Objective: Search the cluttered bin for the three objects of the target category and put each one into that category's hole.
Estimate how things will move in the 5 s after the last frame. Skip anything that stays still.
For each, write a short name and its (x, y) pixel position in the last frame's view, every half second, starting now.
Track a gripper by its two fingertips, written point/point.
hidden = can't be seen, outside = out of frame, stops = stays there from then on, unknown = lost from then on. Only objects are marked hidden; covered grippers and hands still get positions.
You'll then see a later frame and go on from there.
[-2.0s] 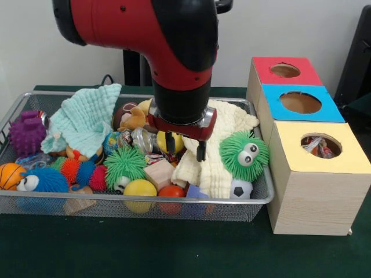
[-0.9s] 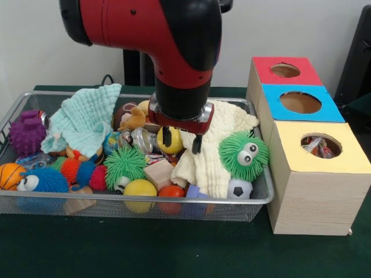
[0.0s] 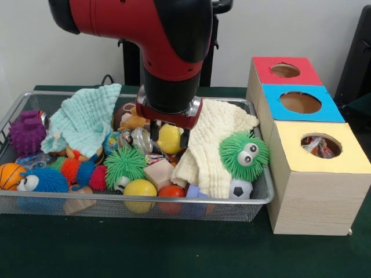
crumpled colorful wrapper: (158, 159) (158, 159) (158, 160) (157, 162) (155, 164) (154, 163) (158, 149) (174, 109) (202, 91) (245, 108) (313, 127)
yellow tennis ball: (170, 139) (170, 140) (170, 140) (168, 142) (168, 144) hidden (172, 138) (165, 143) (166, 150) stops
gripper: (176, 145)/(154, 140) (173, 151)/(153, 147) (173, 154)/(153, 150) (170, 159)/(150, 154) (167, 166)/(150, 162) (154, 166)/(154, 166) (156, 151)/(156, 151) (172, 100)/(172, 100) (199, 85)/(199, 85) (242, 102)/(242, 102) (313, 126)/(313, 126)

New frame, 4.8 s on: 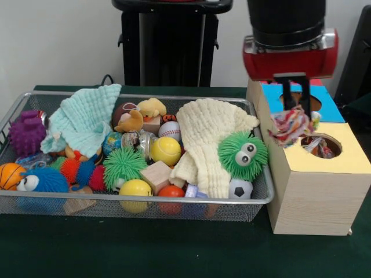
crumpled colorful wrapper: (293, 126) (341, 129) (338, 135) (314, 139) (304, 142) (312, 140) (319, 141) (319, 148) hidden hidden hidden
gripper: (293, 122)/(293, 122) (340, 126)/(340, 126) (336, 130)/(336, 130) (311, 133)/(311, 133) (299, 138)/(299, 138) (310, 137)/(310, 137) (320, 136)/(320, 136) (314, 152)/(314, 152) (305, 167)/(305, 167) (317, 173)/(301, 169) (319, 174)/(300, 169)

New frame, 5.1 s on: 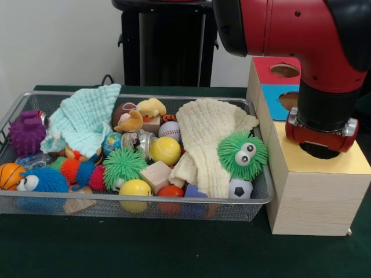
crumpled colorful wrapper: hidden hidden (322, 158) (319, 148) stops
gripper: (318, 174)/(300, 170) (308, 173)/(308, 173) (309, 159)/(309, 159) (314, 138)/(314, 138) (338, 125)/(309, 122) (332, 124)/(316, 122) (326, 125)/(326, 125) (337, 125)/(337, 125) (334, 131)/(334, 131) (324, 133)/(324, 133) (313, 137)/(313, 137)

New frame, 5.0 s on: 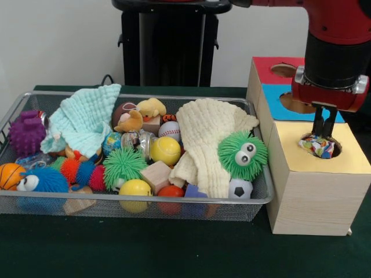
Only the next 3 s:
crumpled colorful wrapper: (318, 146) (317, 151) hidden hidden (317, 158) stops
gripper: (316, 135)/(316, 135) (309, 143)/(309, 143) (303, 157)/(303, 157) (302, 162)/(302, 162) (310, 149)/(310, 149) (326, 108)/(326, 108) (303, 84)/(303, 84)

